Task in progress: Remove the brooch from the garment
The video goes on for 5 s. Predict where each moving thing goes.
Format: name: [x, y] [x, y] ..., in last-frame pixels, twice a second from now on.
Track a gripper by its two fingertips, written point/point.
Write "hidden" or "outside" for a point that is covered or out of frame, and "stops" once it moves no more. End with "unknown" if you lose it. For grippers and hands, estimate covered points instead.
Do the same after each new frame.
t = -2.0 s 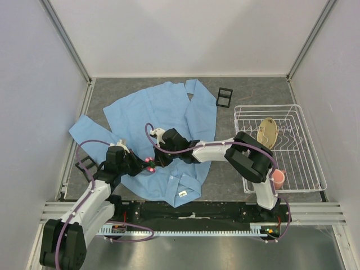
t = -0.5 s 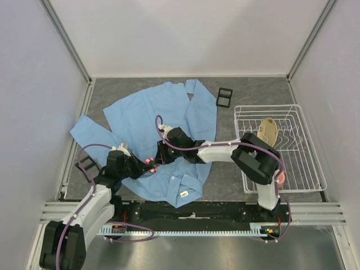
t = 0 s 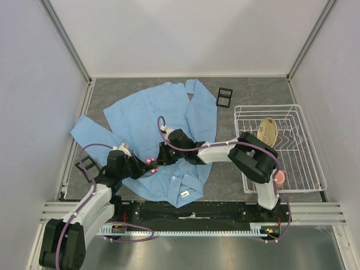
robot's left gripper: [152, 168]/[152, 168] [152, 168]/[152, 168] [152, 168]/[152, 168] [153, 167]/[153, 167] [152, 166]/[152, 166] [152, 166]/[152, 166] [151, 167]/[151, 167] [151, 168]/[151, 168] [147, 171]/[156, 163] [144, 171]/[155, 161] [145, 164]/[152, 158]

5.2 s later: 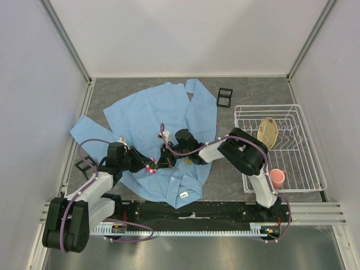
robot's right gripper: [156, 167]/[156, 167] [156, 167]/[156, 167] [154, 166]/[154, 166] [154, 165]/[154, 165] [152, 166]/[152, 166] [153, 163]/[153, 163] [153, 163]/[153, 163] [153, 160]/[153, 160] [153, 153]/[157, 151] [154, 159]/[157, 155] [156, 159]/[157, 158]

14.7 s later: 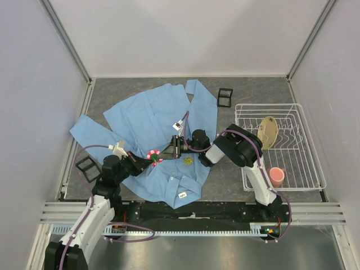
robot's right gripper: [158, 158]/[158, 158] [156, 151]/[163, 147] [155, 161]/[163, 154] [154, 157]/[162, 151] [155, 157]/[162, 152] [158, 156]/[161, 154] [159, 158]/[163, 156] [157, 157]/[160, 154] [159, 155]/[160, 154] [161, 157]/[163, 156] [160, 157]/[162, 156]

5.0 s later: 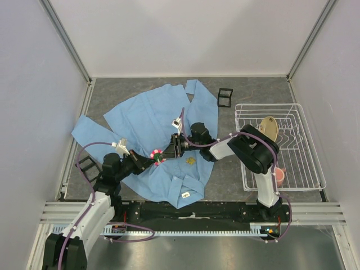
pink flower brooch with green centre: [158, 157] [157, 156] [157, 156] [156, 156] [156, 156] [156, 156] [156, 161] [157, 153] [159, 140] [162, 130] [173, 145]
robot's left gripper: [155, 160]/[155, 160] [154, 160]/[154, 160] [154, 160]/[156, 158] [155, 162]/[157, 160] [156, 161]/[157, 160] [155, 161]/[156, 160] [149, 166]/[153, 162] [146, 170]/[152, 163] [148, 174]/[149, 173] [148, 155]/[153, 150] [158, 140]/[163, 139]
robot's right gripper: [160, 157]/[162, 156] [160, 156]/[160, 156] [160, 156]/[160, 156] [159, 156]/[159, 156] [159, 156]/[159, 156] [159, 156]/[159, 156] [159, 159]/[159, 159] [159, 159]/[159, 159] [159, 148]/[159, 148] [163, 126]/[163, 126] [181, 149]/[181, 149]

